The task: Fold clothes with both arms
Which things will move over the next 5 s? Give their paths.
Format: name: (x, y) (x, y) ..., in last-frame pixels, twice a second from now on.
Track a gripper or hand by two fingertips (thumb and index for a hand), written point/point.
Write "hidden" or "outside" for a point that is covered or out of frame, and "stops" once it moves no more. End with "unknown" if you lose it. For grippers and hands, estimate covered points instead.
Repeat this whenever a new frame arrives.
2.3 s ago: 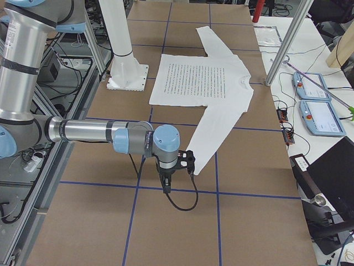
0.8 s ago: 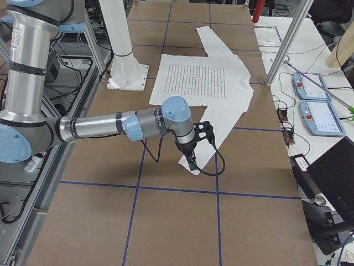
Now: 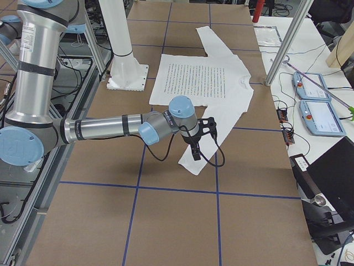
robot's right gripper: (196, 141)/(199, 158) (200, 145)/(200, 161) (199, 155)/(198, 168) (200, 162)/(199, 174) (199, 163)/(198, 174) (198, 164)/(197, 174) (197, 166)/(197, 175) (197, 167)/(197, 175) (200, 162)/(200, 162) (208, 136)/(208, 136) (221, 87)/(221, 87)

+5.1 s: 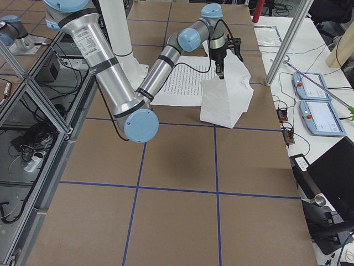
robot's left gripper: outside outside outside outside outside outside outside outside/(200, 4) (206, 10)/(200, 15) (204, 20)/(197, 25) (201, 25)/(194, 30)
robot's right gripper: (222, 80)/(222, 80) (228, 50)/(228, 50) (224, 45)/(224, 45) (213, 57)/(213, 57) (215, 48)/(213, 53) (222, 44)/(218, 53) (228, 55)/(226, 64) (223, 75)/(224, 86) (213, 104)/(218, 117) (207, 119)/(212, 134) (205, 122)/(210, 137)

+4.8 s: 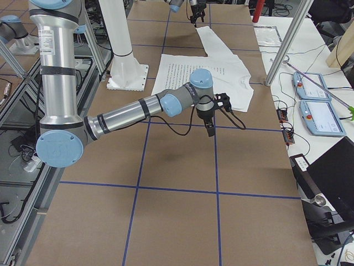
robot's left gripper: (202, 24)/(195, 29) (200, 26)/(194, 30) (199, 28)/(195, 31) (198, 30)/(198, 30) (202, 28)/(202, 28) (212, 26)/(212, 26) (218, 37)/(218, 37) (218, 53)/(218, 53) (206, 67)/(206, 67) (200, 74)/(199, 74) (197, 70)/(193, 71)
robot's right gripper: (206, 121)/(211, 136) (205, 123)/(210, 137) (205, 123)/(210, 137) (205, 122)/(210, 137) (205, 122)/(210, 136) (205, 122)/(210, 137) (205, 123)/(210, 137) (205, 123)/(210, 138) (205, 123)/(210, 138) (205, 123)/(210, 138) (210, 114)/(214, 129)

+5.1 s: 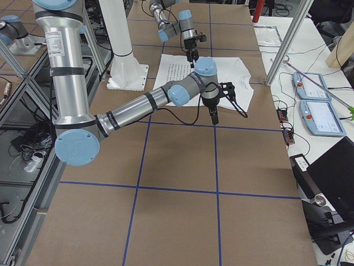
reacher stick with green handle: (322, 89) (322, 89) (322, 89) (322, 89) (322, 89) (322, 89) (322, 89) (324, 88) (327, 88) (326, 95) (324, 102)
robot's left gripper: (197, 67)/(193, 69) (203, 48)/(197, 51) (210, 33)/(202, 36) (210, 29)/(202, 32) stops
robot's right gripper: (212, 110)/(215, 124) (213, 89)/(215, 101) (213, 80)/(212, 89) (216, 79)/(214, 85) (210, 79)/(208, 85) (211, 82)/(210, 85) (210, 82)/(210, 84) (210, 83)/(209, 84) (209, 84)/(209, 84) (210, 88)/(210, 88) (208, 97)/(208, 97)

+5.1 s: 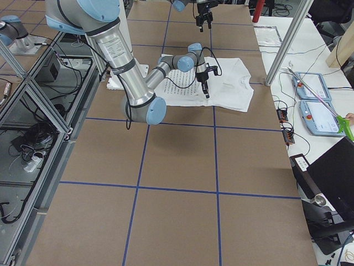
human hand: (347, 122)/(346, 116) (344, 125)/(342, 120) (342, 129)/(338, 123) outside outside outside outside outside outside outside outside
robot's left gripper: (209, 30)/(202, 33) (209, 30)/(202, 33) (202, 36)/(197, 40) (184, 41)/(180, 44) (170, 47)/(168, 51) (164, 51)/(163, 56) (164, 52)/(162, 58) (164, 54)/(162, 59) (164, 56)/(162, 60) stops
robot's right gripper: (208, 98)/(208, 98) (209, 90)/(209, 94) (196, 78)/(194, 87) (174, 76)/(171, 87) (164, 86)/(161, 97) (163, 88)/(160, 99) stops

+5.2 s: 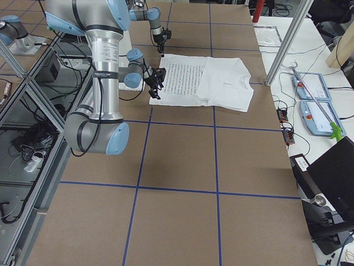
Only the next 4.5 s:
robot's left gripper: (163, 57)/(163, 57) (163, 57)/(163, 57) (163, 57)/(162, 57) (162, 57)/(162, 58) (163, 57)/(163, 57) (163, 57)/(163, 57) (162, 56)/(162, 56) (158, 38)/(158, 38) (166, 30)/(166, 31) (188, 33)/(188, 33)
robot's right gripper: (162, 88)/(160, 98) (159, 89)/(155, 100) (158, 94)/(155, 103) (157, 96)/(154, 105) (155, 97)/(153, 104) (154, 101)/(154, 101) (153, 96)/(153, 96) (148, 79)/(148, 79) (158, 72)/(157, 72) (182, 73)/(181, 73)

